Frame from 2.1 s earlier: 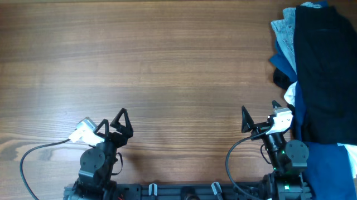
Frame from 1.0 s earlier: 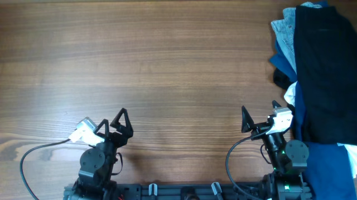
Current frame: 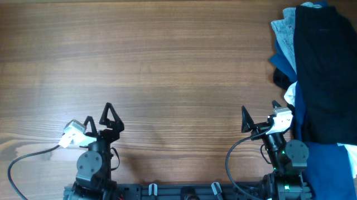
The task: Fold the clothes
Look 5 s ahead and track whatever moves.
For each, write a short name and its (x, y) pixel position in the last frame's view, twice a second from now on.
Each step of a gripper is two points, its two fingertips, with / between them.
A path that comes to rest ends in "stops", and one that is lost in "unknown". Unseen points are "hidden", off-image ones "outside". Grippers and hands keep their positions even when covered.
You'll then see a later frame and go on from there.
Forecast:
robot's left gripper: (89, 116)/(108, 104) (82, 90)/(109, 76) (71, 57)/(103, 43) (80, 56)/(111, 42) (83, 57)/(114, 44) (87, 59)/(117, 47) (95, 61)/(125, 52) (107, 63)/(135, 56) (110, 57)/(138, 50) (114, 37)/(142, 30) outside
robot's right gripper: (245, 107)/(273, 102) (245, 107)/(273, 102) (245, 107)/(273, 102) (245, 107)/(273, 102) (251, 98)/(282, 93) (257, 42)/(287, 40) (254, 27)/(284, 26) (261, 36)/(288, 38) (265, 9)/(294, 3) outside outside

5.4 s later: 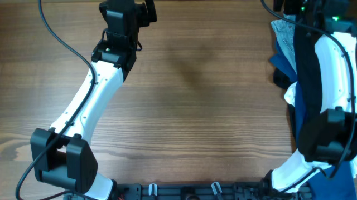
robot's left gripper: outside (115, 5)/(146, 2) (116, 8)/(146, 5) (117, 10)/(147, 7) (117, 10)/(147, 7) (117, 9)/(148, 6) (124, 11)/(154, 9) (125, 12)/(155, 10) (128, 13)/(157, 11) (135, 14)/(164, 13) (139, 15)/(169, 14)
robot's right gripper: outside (280, 17)/(310, 18) (303, 41)/(334, 44) (303, 52)/(335, 54) (295, 50)/(326, 55) (296, 39)/(324, 42) (292, 68)/(319, 76) (297, 78)/(321, 89) (285, 57)/(312, 61) (293, 24)/(323, 26) (285, 37)/(312, 37)

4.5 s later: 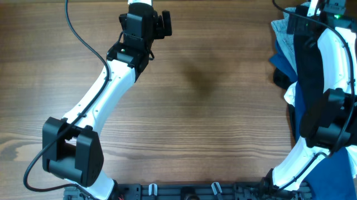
black shorts: (328, 77) (328, 77) (328, 77) (328, 77) (328, 77) (328, 77) (328, 77) (328, 77) (328, 77) (330, 77) (335, 78)
robot's left gripper: (135, 14)/(164, 13) (139, 15)/(169, 14) (143, 15)/(173, 15) stops
robot's right gripper: (294, 22)/(325, 23) (283, 39)/(310, 39) (289, 30)/(315, 31) (292, 31)/(313, 32) (296, 39)/(315, 41) (302, 43)/(302, 43) (303, 41)/(303, 41) (317, 16)/(318, 16) (285, 39)/(309, 42) (300, 49)/(308, 50) (331, 57)/(331, 57)

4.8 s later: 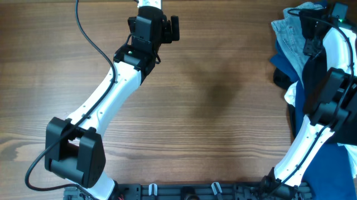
black shorts: (334, 78) (338, 77) (340, 75) (332, 72) (316, 64) (298, 53) (281, 41) (235, 34) (184, 41) (172, 46) (168, 46)
robot's left gripper: (143, 18)/(173, 18) (143, 18)/(173, 18) (143, 18)/(173, 18) (143, 18)/(173, 18) (143, 18)/(172, 18) (94, 28)/(122, 19) (90, 32)/(116, 22) (90, 32)/(116, 22) (90, 31)/(116, 21) (89, 31)/(116, 20) (87, 28)/(114, 18)
robot's right gripper: (319, 54)/(320, 54) (334, 46)/(334, 46) (346, 29)/(346, 29) (340, 21)/(340, 21) (316, 3)/(316, 3) (310, 4)/(310, 4) outside outside outside (193, 6)/outside (182, 66)/(205, 53)

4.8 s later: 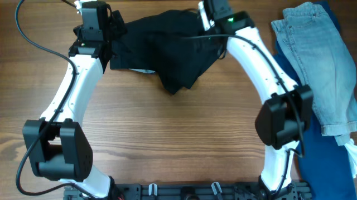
robot's left gripper: (88, 29)/(115, 19) (84, 29)/(111, 19) (71, 33)/(98, 22) stops
robot's right gripper: (197, 45)/(222, 35) (168, 80)/(188, 66) (174, 91)/(195, 79) (177, 97)/(195, 85) (204, 93)/(217, 76) (213, 65)/(232, 48) (194, 86)/(208, 66) (181, 102)/(190, 80) (191, 90)/(201, 72) (194, 85)/(197, 79) (194, 79)/(194, 79)

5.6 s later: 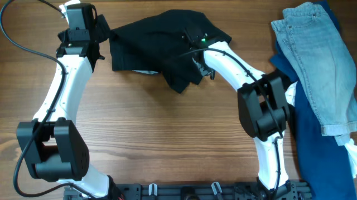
black shorts: (170, 46) (170, 46) (171, 45) (172, 44) (172, 43) (173, 42) (173, 42) (173, 42) (173, 42) (173, 42) (177, 42)
robot's left gripper: (71, 35)/(98, 24) (72, 36)/(99, 25) (72, 37)/(99, 26) (72, 37)/(99, 27) (72, 40)/(100, 29) (73, 41)/(100, 30) (73, 41)/(100, 30) (73, 41)/(100, 31) stops
robot's right gripper: (217, 63)/(218, 63) (189, 69)/(209, 52) (192, 61)/(206, 42) (178, 79)/(189, 58) (188, 75)/(201, 55) (189, 75)/(198, 63) (186, 75)/(196, 58) (184, 72)/(195, 56) (191, 71)/(203, 55) (199, 74)/(207, 62) (216, 61)/(216, 61)

